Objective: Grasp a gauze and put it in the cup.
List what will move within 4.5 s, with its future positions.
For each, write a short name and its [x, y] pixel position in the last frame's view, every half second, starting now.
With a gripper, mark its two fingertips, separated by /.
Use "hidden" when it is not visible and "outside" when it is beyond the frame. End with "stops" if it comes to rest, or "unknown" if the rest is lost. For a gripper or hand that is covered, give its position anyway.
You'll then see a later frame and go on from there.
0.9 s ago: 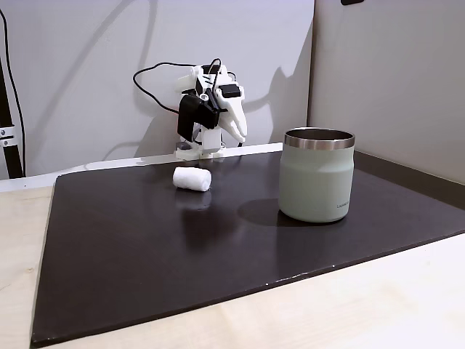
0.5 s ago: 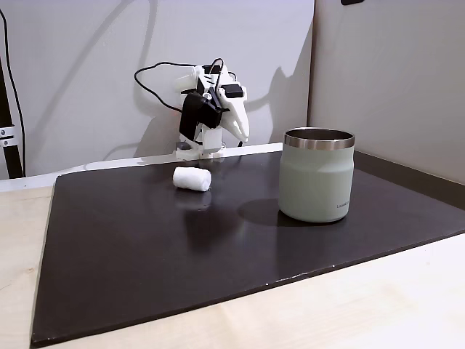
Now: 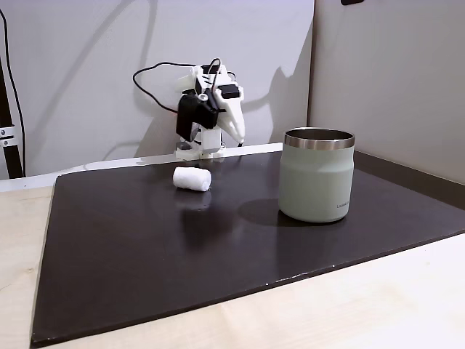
white gauze roll: [192, 179] [192, 179] [192, 179] [193, 178] [193, 178] [193, 171] [194, 159] [215, 144] [250, 126] [285, 109]
white robot gripper: [243, 137]/[241, 142] [217, 119]/[218, 123] [203, 125]/[207, 127] [196, 148]/[205, 147] [189, 170]/[203, 167] [188, 173]/[202, 169] [192, 163]/[202, 158] [216, 148]/[221, 144] [254, 131]/[254, 128] [292, 113]/[286, 111]

